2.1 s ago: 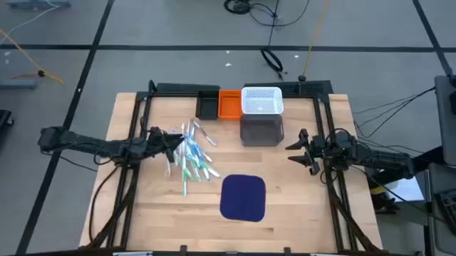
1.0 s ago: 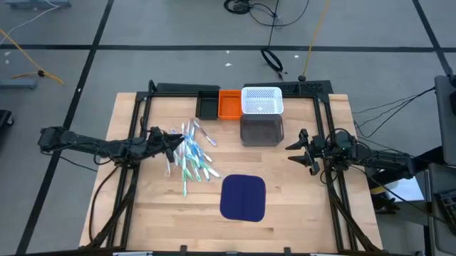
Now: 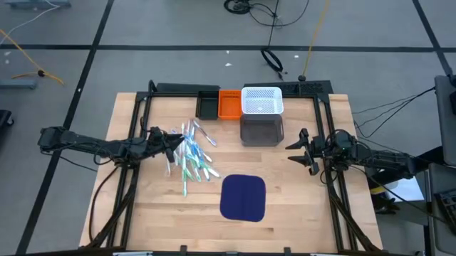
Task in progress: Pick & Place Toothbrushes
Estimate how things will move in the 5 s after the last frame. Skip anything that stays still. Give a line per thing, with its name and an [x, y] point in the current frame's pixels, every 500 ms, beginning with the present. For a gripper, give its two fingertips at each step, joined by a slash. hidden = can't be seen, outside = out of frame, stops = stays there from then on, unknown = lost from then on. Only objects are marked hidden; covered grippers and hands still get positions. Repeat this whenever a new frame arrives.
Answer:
blue wrapped toothbrush: [192, 147] [192, 147] [192, 147] [192, 147] [192, 147] [192, 147] [194, 146] [207, 139] [223, 136] [236, 137] [250, 139]
robot's left gripper: [183, 136]/[185, 139] [182, 131]/[184, 134] [180, 127]/[182, 129] [185, 131]/[190, 134] [185, 133]/[194, 137] [189, 134]/[196, 136] [195, 133]/[195, 133] [208, 121]/[208, 121] [225, 120]/[225, 120] [253, 126]/[253, 126] [260, 130]/[260, 131]
robot's right gripper: [287, 159]/[285, 151] [287, 159]/[285, 151] [288, 158]/[285, 150] [288, 158]/[285, 150] [288, 158]/[285, 150] [288, 158]/[285, 150] [288, 159]/[285, 150] [287, 156]/[285, 149] [279, 152]/[278, 145] [263, 147]/[262, 141] [257, 144]/[256, 137]

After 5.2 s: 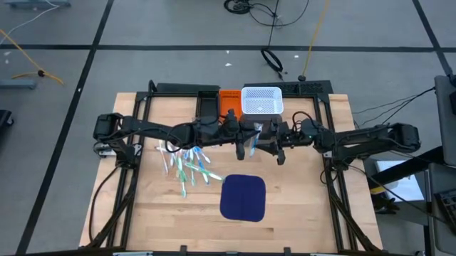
blue wrapped toothbrush: [255, 140] [255, 139] [260, 124] [266, 103] [270, 90] [271, 91] [268, 94] [263, 99] stops
robot's left gripper: [259, 130]/[260, 130] [259, 130]/[260, 132] [244, 129]/[246, 135] [237, 140]/[239, 147] [235, 142]/[237, 149] [232, 143]/[234, 149] [230, 141]/[232, 147] [218, 141]/[220, 147] [201, 142]/[202, 148] [202, 146]/[201, 152] [201, 149]/[201, 155]
robot's right gripper: [254, 144]/[253, 137] [253, 140]/[253, 140] [258, 126]/[258, 125] [267, 98]/[267, 97] [268, 92]/[269, 91] [270, 92]/[271, 91] [268, 94]/[273, 89] [260, 105]/[263, 99] [251, 125]/[252, 118] [249, 129]/[250, 122] [249, 129]/[250, 122]

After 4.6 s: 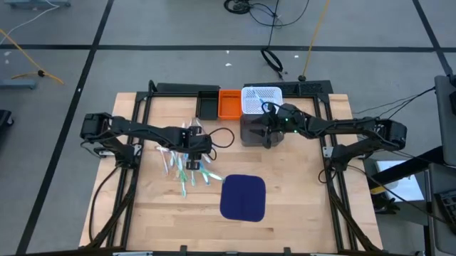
blue wrapped toothbrush: [197, 150] [197, 150] [198, 149] hidden hidden hidden hidden [249, 169] [249, 169] [250, 168] [249, 165]
robot's left gripper: [202, 147]/[201, 153] [201, 149]/[201, 155] [202, 149]/[202, 149] [216, 140]/[216, 140] [232, 134]/[232, 134] [234, 153]/[234, 153] [238, 160]/[236, 167] [243, 156]/[239, 166] [243, 156]/[240, 165] [242, 160]/[240, 164] [238, 161]/[238, 161]
robot's right gripper: [249, 129]/[250, 122] [249, 129]/[250, 122] [249, 129]/[251, 122] [249, 129]/[251, 122] [246, 133]/[247, 125] [246, 137]/[247, 130] [247, 151]/[247, 144] [250, 157]/[249, 149] [255, 157]/[254, 149] stops

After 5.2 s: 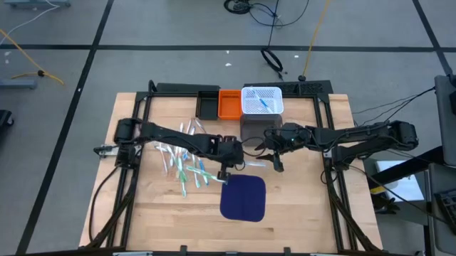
blue wrapped toothbrush: [248, 164] [245, 144] [252, 138] [254, 136] [255, 131] [261, 112] [266, 100] [262, 101] [261, 103] [261, 105] [261, 107]
robot's left gripper: [236, 161]/[236, 161] [231, 143]/[231, 143] [239, 139]/[239, 139] [240, 138]/[240, 139] [237, 133]/[237, 134] [226, 133]/[227, 134] stops
robot's right gripper: [256, 157]/[255, 150] [253, 151]/[252, 144] [249, 142]/[249, 134] [249, 137]/[249, 136] [250, 131]/[250, 131] [262, 108]/[262, 107] [267, 99]/[267, 98] [262, 99]/[262, 99] [259, 102]/[259, 101] [260, 99]/[265, 94] [263, 91]/[270, 85]

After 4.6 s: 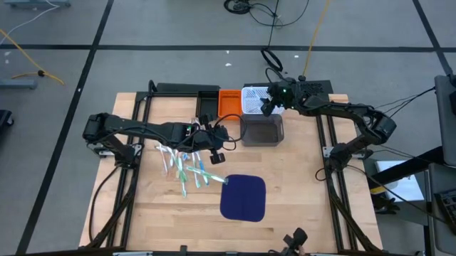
purple wrapped toothbrush: [204, 133] [204, 133] [204, 133] [204, 133] [204, 133] [204, 133] [204, 133] [208, 132] [221, 129] [228, 127] [229, 127]
robot's left gripper: [225, 134]/[225, 136] [222, 136]/[223, 138] [210, 138]/[210, 140] [211, 128]/[211, 137] [212, 131]/[212, 138] [211, 136]/[210, 143] [211, 141]/[211, 141] [215, 135]/[215, 135] [227, 126]/[227, 126] [232, 127]/[232, 127] [232, 126]/[232, 126]
robot's right gripper: [261, 97]/[266, 91] [263, 92]/[270, 85] [252, 110]/[257, 101] [250, 115]/[254, 106] [250, 115]/[254, 106] [250, 115]/[254, 106] [250, 115]/[254, 106] [251, 116]/[255, 107] [245, 122]/[248, 112] [238, 124]/[240, 113] [235, 128]/[237, 116]

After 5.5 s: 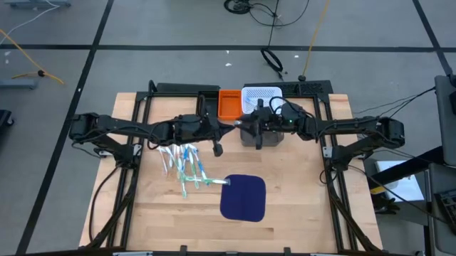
purple wrapped toothbrush: [232, 127] [233, 127] [250, 124] [256, 130] [259, 128] [264, 130] [269, 138] stops
robot's left gripper: [235, 127]/[235, 127] [233, 124]/[234, 126] [224, 131]/[226, 136] [223, 140]/[225, 146] [223, 141]/[225, 146] [224, 141]/[225, 146] [223, 141]/[224, 146] [202, 151]/[204, 155] [196, 155]/[200, 157] [195, 161]/[199, 163] [198, 163]/[199, 163]
robot's right gripper: [236, 124]/[236, 120] [236, 123]/[237, 123] [254, 119]/[254, 118] [259, 124]/[259, 124] [263, 124]/[263, 123] [265, 119]/[268, 113] [264, 119]/[269, 109] [262, 124]/[267, 115] stops

